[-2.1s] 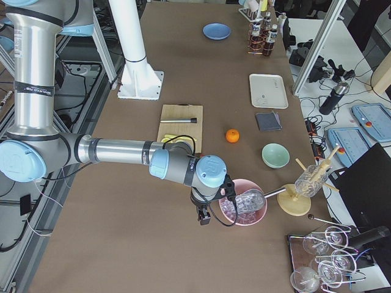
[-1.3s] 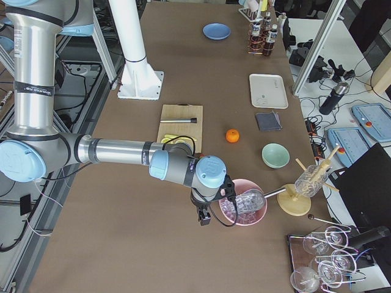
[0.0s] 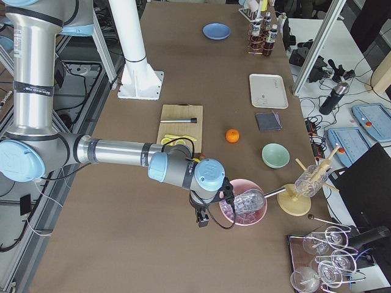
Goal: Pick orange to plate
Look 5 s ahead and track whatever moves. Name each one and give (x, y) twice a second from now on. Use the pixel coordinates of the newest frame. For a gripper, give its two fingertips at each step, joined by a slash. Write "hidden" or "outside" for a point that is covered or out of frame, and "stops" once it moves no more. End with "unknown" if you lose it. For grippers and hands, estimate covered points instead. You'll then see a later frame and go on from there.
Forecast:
robot's left gripper: outside outside outside outside outside outside outside/(210, 1) (218, 9)/(216, 13) (219, 20)/(217, 24) (217, 23)/(216, 27) (217, 27)/(217, 27)

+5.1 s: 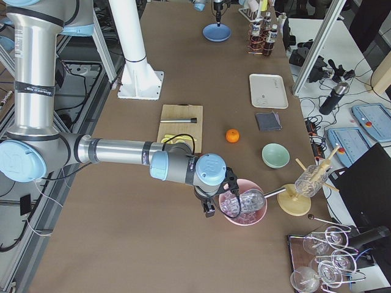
orange: (232, 136) (232, 136) (232, 136) (232, 136) (232, 136) (232, 136) (232, 136) (224, 121) (213, 100) (204, 87) (197, 85)
blue plate: (217, 32) (220, 40) (223, 48) (217, 61) (208, 75) (201, 84) (199, 86) stops
robot's left gripper: (218, 27)/(218, 27) (224, 29)/(224, 29) (220, 41)/(220, 41) (208, 59)/(208, 60) (200, 71)/(200, 71) (195, 75)/(196, 75) (194, 75)/(195, 76) (196, 69)/(199, 74) (201, 57)/(202, 62) (208, 49)/(207, 54) (208, 48)/(208, 54)
robot's right gripper: (200, 188)/(206, 210) (215, 166)/(220, 186) (225, 142)/(227, 158) (228, 130)/(230, 145) (232, 127)/(234, 141) (232, 128)/(235, 141) (231, 129)/(234, 142) (232, 125)/(233, 135) (221, 97)/(220, 107) (199, 80)/(198, 88) (196, 80)/(194, 88)

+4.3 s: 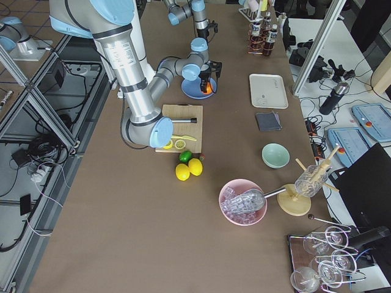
orange: (206, 88) (200, 86) (195, 85) stops
robot's left gripper: (206, 51)/(206, 56) (208, 48)/(208, 54) (208, 49)/(208, 54) (208, 49)/(208, 54) (213, 40)/(213, 45) (222, 16)/(220, 21) outside outside stops
robot's right gripper: (207, 84)/(206, 93) (196, 79)/(194, 87) (196, 82)/(194, 89) (197, 81)/(194, 91) (210, 80)/(207, 91) (221, 115)/(222, 129) (211, 187)/(217, 208) (204, 207)/(211, 231) stops

